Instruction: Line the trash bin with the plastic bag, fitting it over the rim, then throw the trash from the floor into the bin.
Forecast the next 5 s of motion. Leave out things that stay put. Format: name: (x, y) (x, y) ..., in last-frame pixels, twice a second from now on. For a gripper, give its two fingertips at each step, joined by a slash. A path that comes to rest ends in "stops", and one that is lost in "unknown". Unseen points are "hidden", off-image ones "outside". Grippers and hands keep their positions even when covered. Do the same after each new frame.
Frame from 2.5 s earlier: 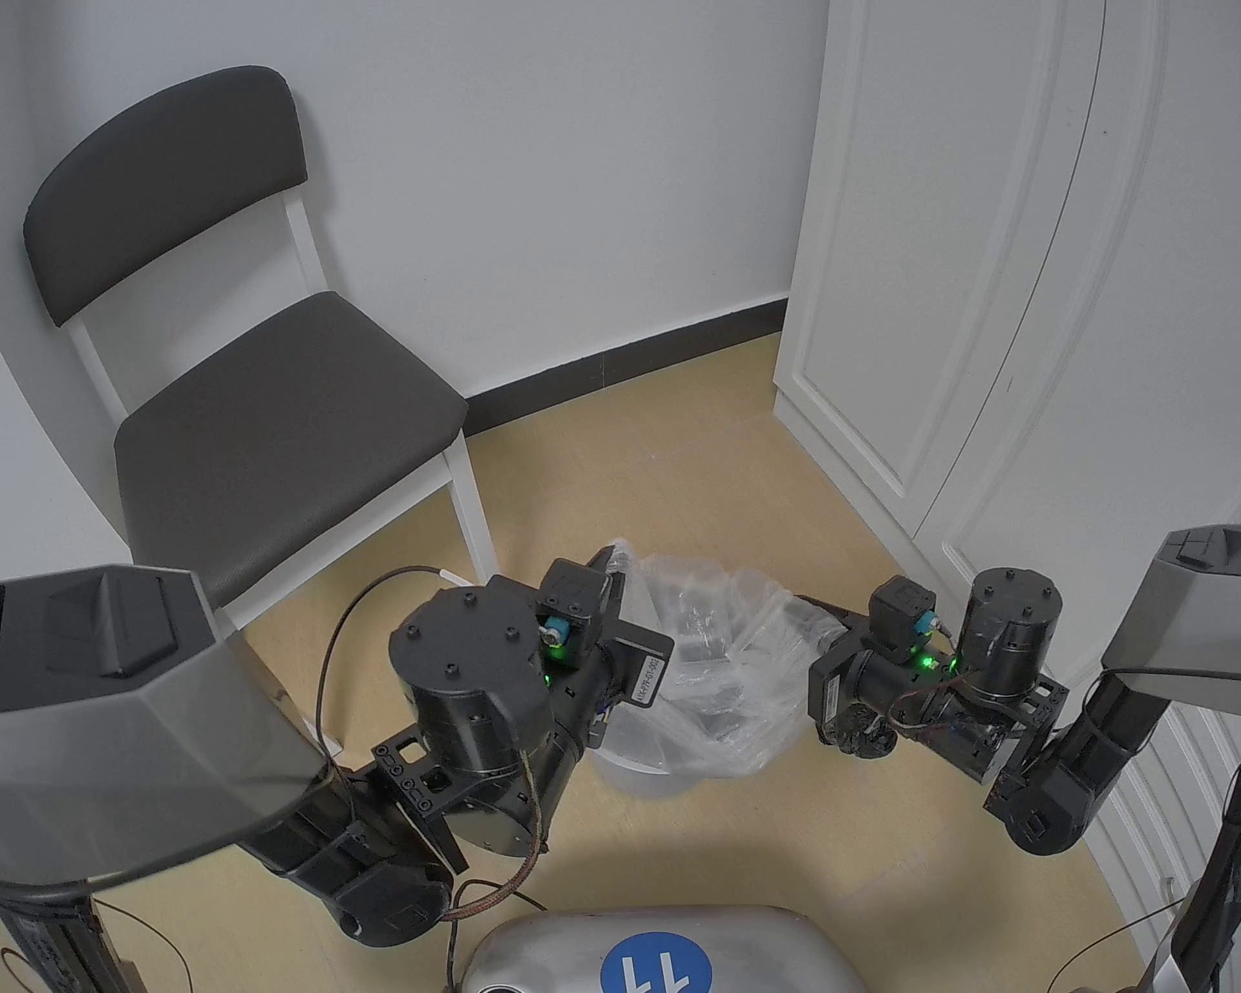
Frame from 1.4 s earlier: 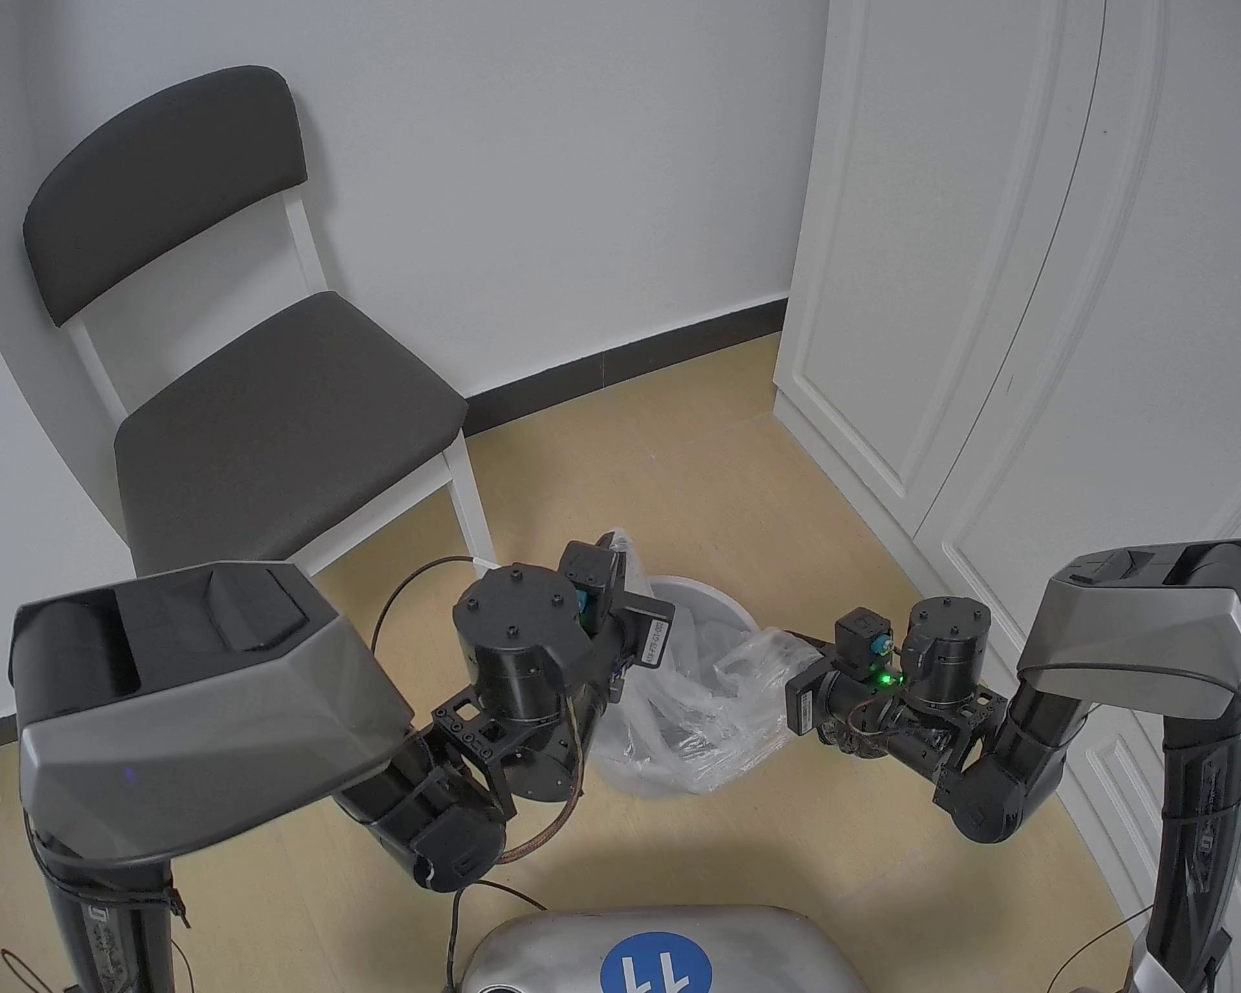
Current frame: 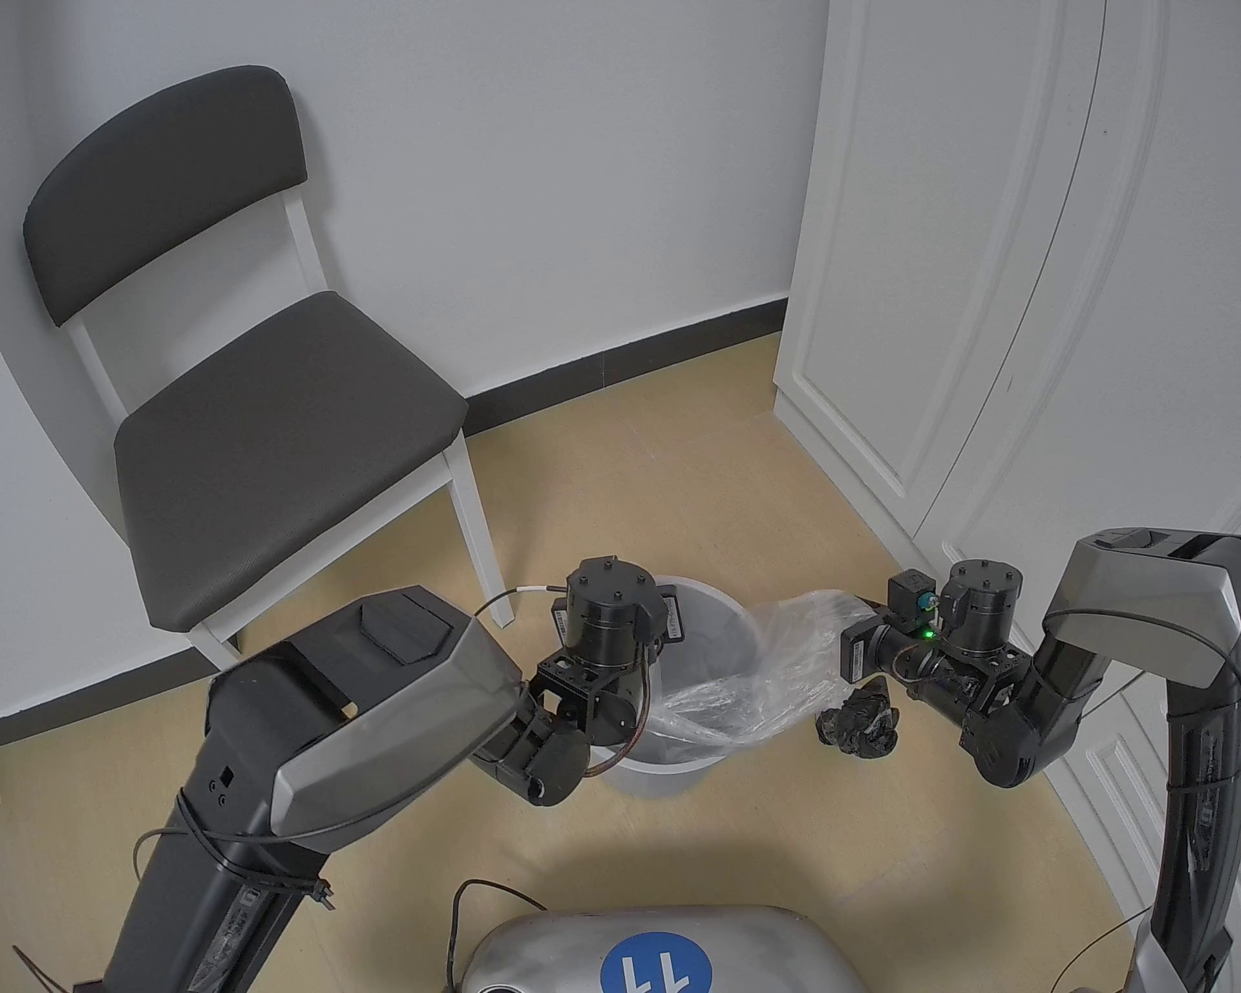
clear plastic bag: (733, 681) (735, 681) (732, 681) (719, 683) (712, 679) (711, 673) (710, 666) (712, 670) (715, 676) stops
robot's left gripper: (624, 573)/(630, 572) (640, 595)/(644, 594) (614, 614)/(619, 613) (528, 644)/(533, 645) (486, 648)/(491, 649) (476, 644)/(480, 645) (535, 594)/(539, 593) (594, 575)/(599, 573) (602, 651)/(606, 650) (546, 675)/(550, 675) (506, 701)/(511, 702)
robot's right gripper: (838, 602)/(842, 600) (834, 600)/(838, 598) (840, 604)/(844, 602) (872, 632)/(876, 630) (915, 645)/(919, 642) (915, 649)/(918, 646) (871, 596)/(875, 595) (828, 548)/(832, 548) (815, 589)/(819, 588) (875, 613)/(879, 611) (917, 628)/(921, 625)

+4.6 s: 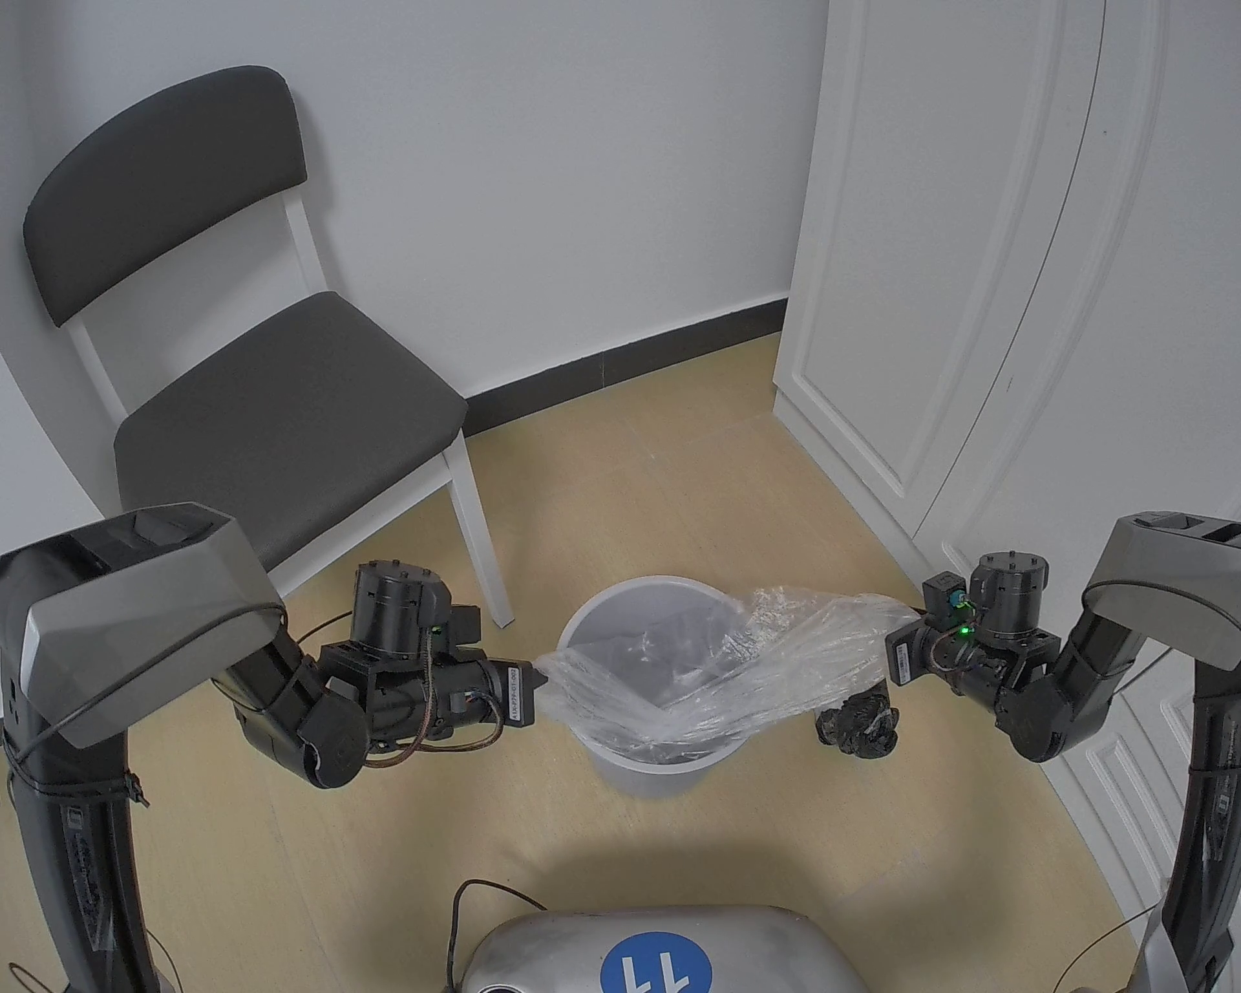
clear plastic bag: (721, 673) (719, 681) (716, 694) (709, 713) (702, 711) (694, 705) stops
robot's left gripper: (538, 674)/(543, 674) (503, 709)/(507, 710) (492, 747)/(497, 748) (495, 762)/(499, 764) (509, 730)/(514, 732) (511, 671)/(516, 672) (508, 691)/(513, 692) (488, 690)/(493, 691) stops
robot's right gripper: (892, 614)/(896, 612) (917, 634)/(921, 632) (918, 671)/(921, 668) (904, 715)/(907, 712) (887, 722)/(890, 718) (875, 674)/(879, 671) (867, 700)/(871, 697) (868, 703)/(871, 700) (855, 717)/(878, 696) (811, 756)/(861, 690) (857, 726)/(892, 671)

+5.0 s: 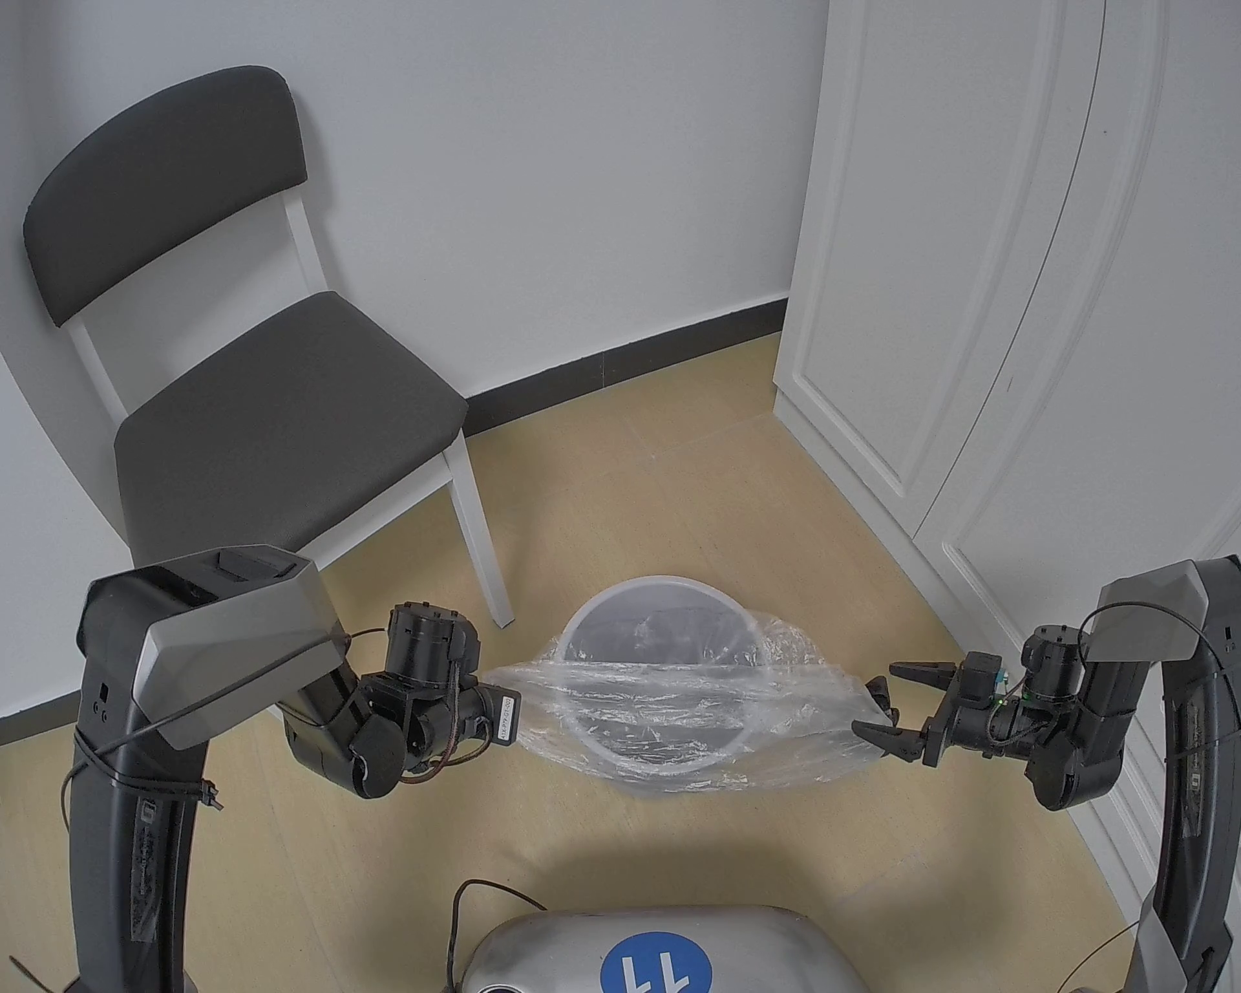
clear plastic bag: (686, 708) (685, 710) (682, 710) (680, 710) (679, 710) (679, 710) (679, 710) (682, 706) (686, 684) (677, 656) (654, 648)
robot's left gripper: (493, 690)/(498, 691) (456, 686)/(536, 706) (421, 681)/(500, 715) (406, 664)/(488, 709) (372, 566)/(471, 613) (291, 410)/(410, 433) (243, 348)/(365, 349) (242, 354)/(363, 357) (244, 365)/(366, 374) (260, 394)/(381, 418) (272, 407)/(394, 435)
robot's right gripper: (857, 726)/(892, 671) (830, 708)/(879, 662) (791, 671)/(861, 624) (779, 687)/(859, 633) (728, 684)/(796, 600) (690, 735)/(738, 640) (700, 735)/(744, 649) (717, 678)/(729, 656) (708, 557)/(711, 553) (673, 496)/(676, 493) (614, 508)/(618, 505)

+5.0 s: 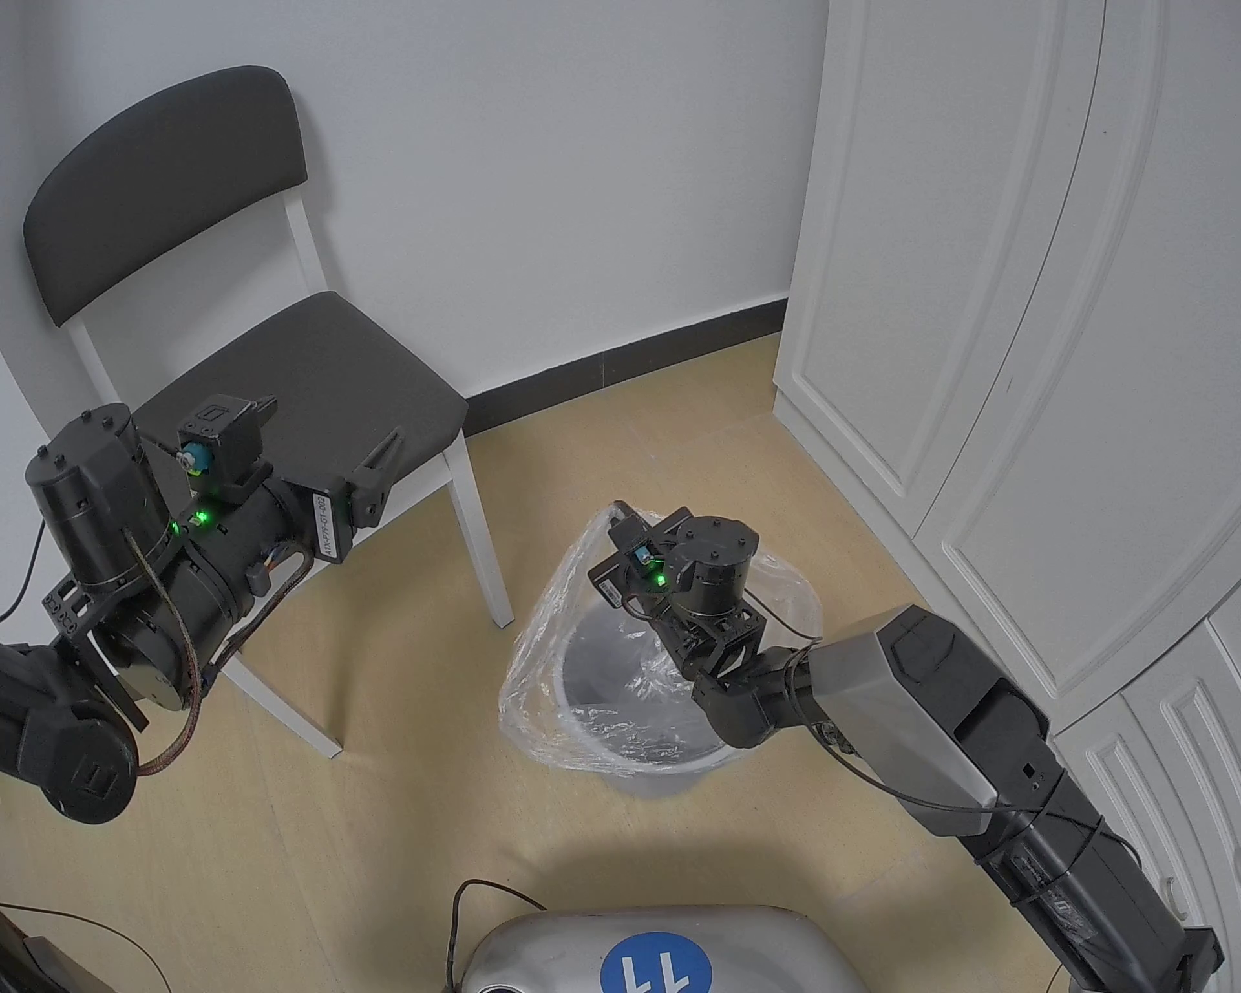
robot's left gripper: (272, 407)/(394, 435) (279, 347)/(409, 370) (319, 380)/(448, 415) (369, 398)/(509, 443) (553, 519)/(696, 534) (608, 511)/(758, 520) (546, 551)/(683, 581) (506, 616)/(613, 645) (494, 634)/(590, 657) (454, 607)/(545, 620) (454, 590)/(542, 593)
robot's right gripper: (614, 508)/(618, 505) (577, 530)/(655, 479) (590, 580)/(664, 519) (642, 638)/(731, 575) (737, 610)/(841, 578) (778, 561)/(878, 543) (831, 570)/(923, 547) (785, 598)/(867, 593) (774, 619)/(853, 619) (759, 584)/(833, 603) (748, 562)/(816, 590)

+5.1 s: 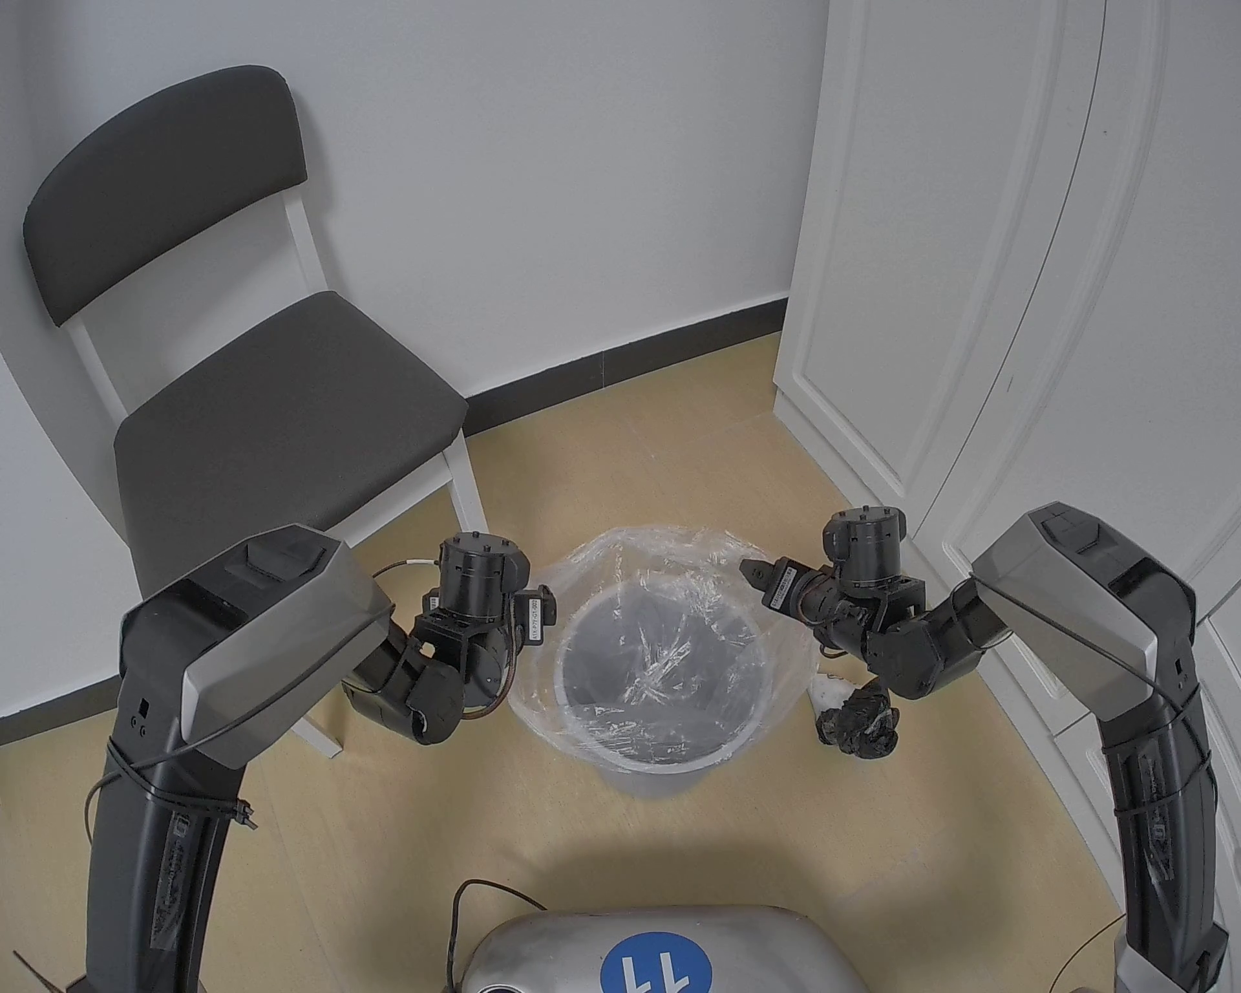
clear plastic bag: (661, 650) (661, 657) (659, 667) (657, 676) (655, 685) stops
robot's left gripper: (453, 589)/(539, 590) (449, 594)/(532, 592) (455, 607)/(535, 603) (452, 618)/(531, 614) (450, 637)/(528, 633) (450, 646)/(528, 642) (448, 642)/(526, 638) (443, 622)/(524, 615) (438, 633)/(519, 628) (443, 639)/(525, 636) (456, 654)/(537, 653)
robot's right gripper: (746, 565)/(814, 593) (741, 579)/(805, 607) (747, 578)/(807, 609) (752, 590)/(810, 621) (758, 606)/(817, 637) (759, 615)/(818, 645) (761, 598)/(819, 633) (765, 622)/(832, 649) (792, 661)/(864, 675) (771, 673)/(840, 685) (749, 669)/(814, 683)

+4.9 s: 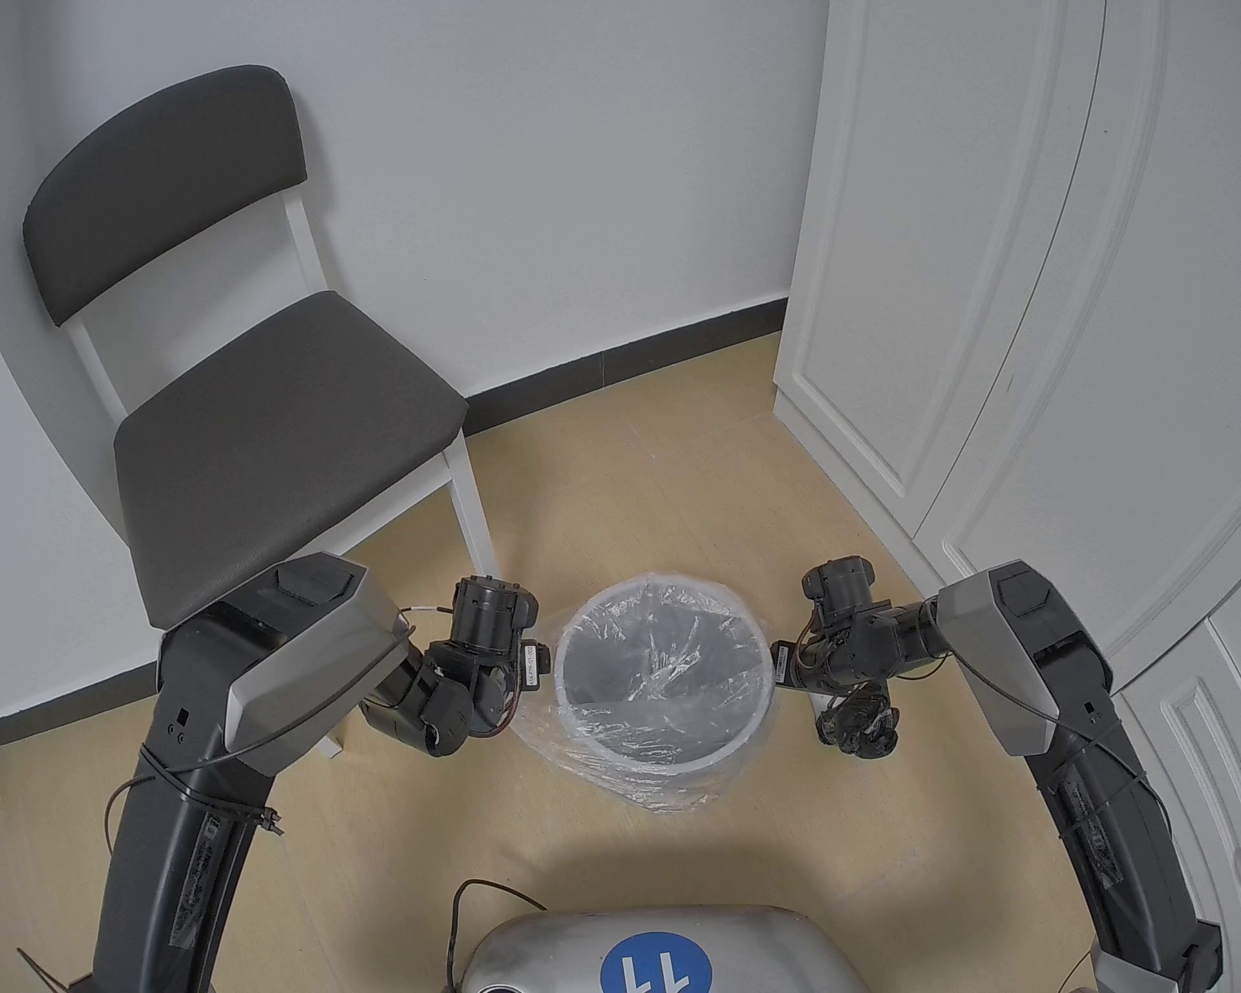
robot's left gripper: (451, 649)/(533, 648) (461, 620)/(540, 625) (459, 648)/(532, 660) (452, 634)/(526, 639) (431, 609)/(514, 606) (492, 598)/(587, 620) (554, 615)/(642, 653) (572, 636)/(655, 676) (560, 677)/(638, 721) (561, 730)/(646, 773) (570, 755)/(657, 796)
robot's right gripper: (748, 672)/(814, 683) (753, 659)/(817, 676) (758, 654)/(822, 672) (770, 626)/(834, 645) (782, 602)/(853, 618) (796, 577)/(874, 575) (957, 500)/(1025, 482) (930, 461)/(985, 468) (937, 438)/(990, 448) stops

